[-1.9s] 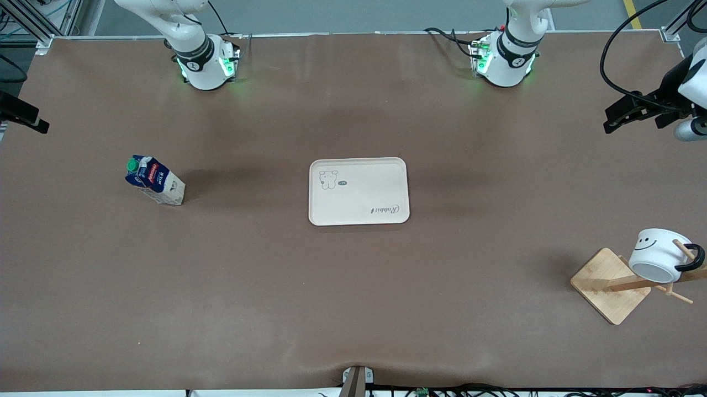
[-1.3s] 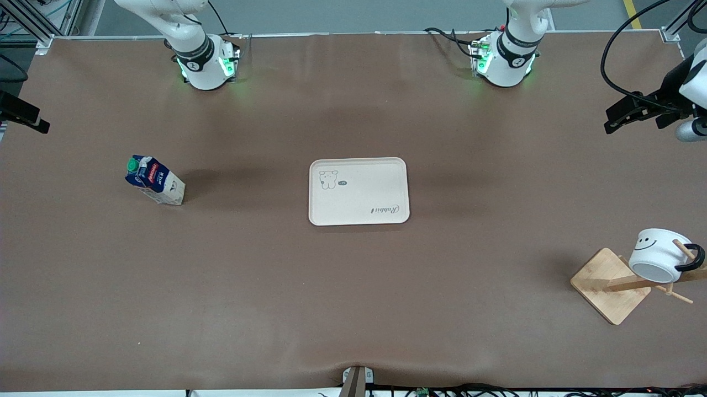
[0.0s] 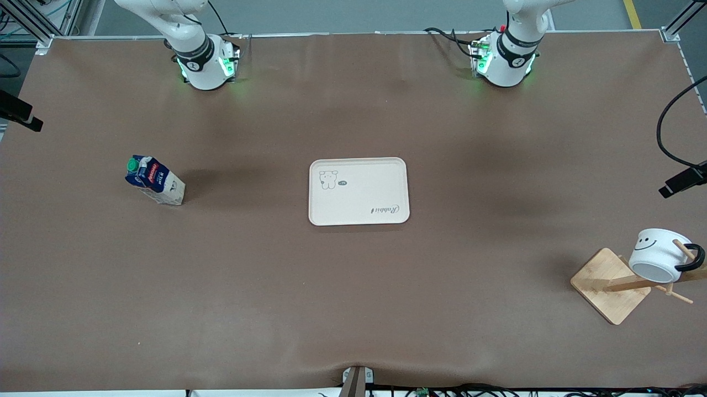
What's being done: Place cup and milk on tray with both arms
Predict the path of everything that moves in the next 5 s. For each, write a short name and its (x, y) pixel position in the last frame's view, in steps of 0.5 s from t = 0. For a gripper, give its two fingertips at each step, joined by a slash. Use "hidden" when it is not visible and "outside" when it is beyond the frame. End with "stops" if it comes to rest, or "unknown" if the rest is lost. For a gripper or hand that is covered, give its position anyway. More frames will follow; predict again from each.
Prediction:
white smiley mug: (662, 256) (662, 256) (662, 256) (662, 256) (662, 256) (663, 257) (664, 260) (664, 261) (664, 257) (665, 248) (660, 240)
robot's left gripper: (664, 194)/(698, 181) (684, 214)/outside (681, 225)/(701, 211) (676, 237)/(691, 222) (658, 244)/(674, 230) (653, 249)/(672, 237) (654, 252)/(673, 242) (649, 254)/(661, 248) (649, 251)/(654, 249) (650, 250)/(652, 249) (646, 244)/(647, 243)
robot's right gripper: outside/(40, 127) outside/(36, 129) outside/(36, 137) (17, 144)/(59, 147) (36, 161)/(76, 163) (50, 165)/(88, 168) (64, 166)/(97, 170) (80, 169)/(110, 178) (113, 169)/(145, 174) (117, 163)/(149, 167) (126, 163)/(157, 167)

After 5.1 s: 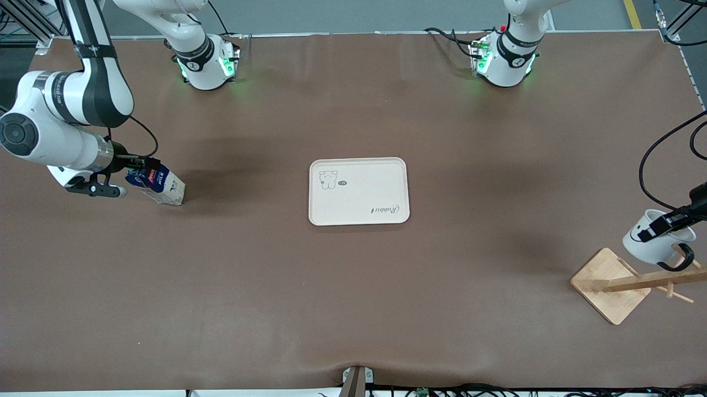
blue and white milk carton: (157, 181) (157, 181) (157, 181) (156, 181) (155, 180) (137, 177) (136, 176) (145, 179) (171, 177) (219, 172) (272, 170)
white smiley mug: (657, 237) (653, 224) (616, 215) (536, 205) (462, 193) (428, 188) (402, 183) (392, 179) stops
robot's left gripper: (642, 238)/(643, 237) (638, 223)/(640, 223) (599, 213)/(601, 213) (523, 207)/(525, 206) (446, 200)/(448, 199) (411, 198)/(413, 197) (387, 192)/(389, 190) (378, 185)/(380, 183) (378, 184)/(380, 182) (383, 197)/(397, 181) (433, 215)/(456, 190)
robot's right gripper: (125, 163)/(157, 167) (124, 165)/(155, 169) (124, 169)/(154, 172) (132, 173)/(150, 175) (132, 173)/(150, 173) (113, 174)/(130, 175) (109, 167)/(127, 167) (110, 173)/(130, 171) (140, 168)/(160, 167) (193, 160)/(213, 158) (257, 154)/(276, 154)

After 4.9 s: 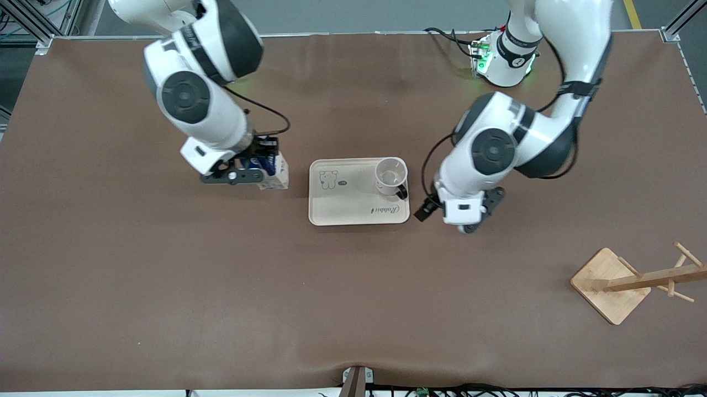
blue and white milk carton: (266, 169) (306, 175) (335, 181) (333, 180) (333, 175) stops
robot's left gripper: (423, 211)/(446, 187) (501, 237)/(524, 212) (565, 223)/(596, 202) (607, 204)/(644, 188) (647, 158)/(696, 151) (640, 137)/(688, 132) (637, 124)/(685, 118) (626, 127)/(672, 123) (600, 142)/(644, 136) (590, 140)/(634, 135) (593, 140)/(637, 134)
robot's right gripper: (249, 155)/(268, 154) (296, 157)/(314, 157) (322, 174)/(339, 172) (319, 177)/(336, 175) (317, 169)/(334, 167) (319, 169)/(336, 167) (319, 172)/(342, 169) (314, 172)/(345, 169) (314, 174)/(346, 170) (295, 186)/(331, 184) (234, 188)/(273, 192)

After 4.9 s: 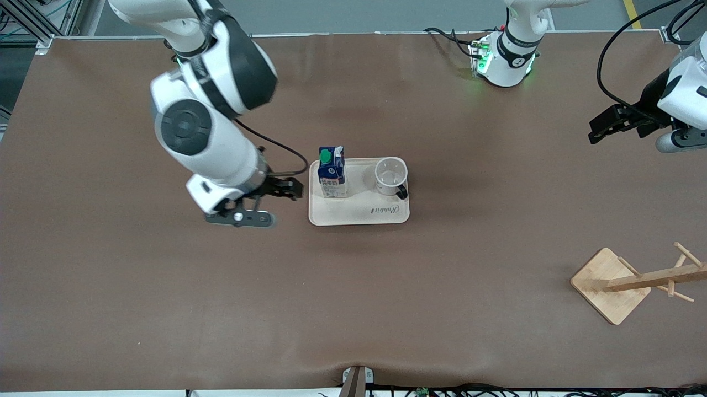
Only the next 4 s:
robot's right gripper: (256, 194)/(294, 197) (189, 174)/(230, 181) (136, 157)/(179, 165) (69, 162)/(113, 161) (39, 146)/(84, 142) (52, 139)/(96, 136) (35, 137)/(82, 135) (35, 137)/(81, 136) (28, 136)/(76, 135)

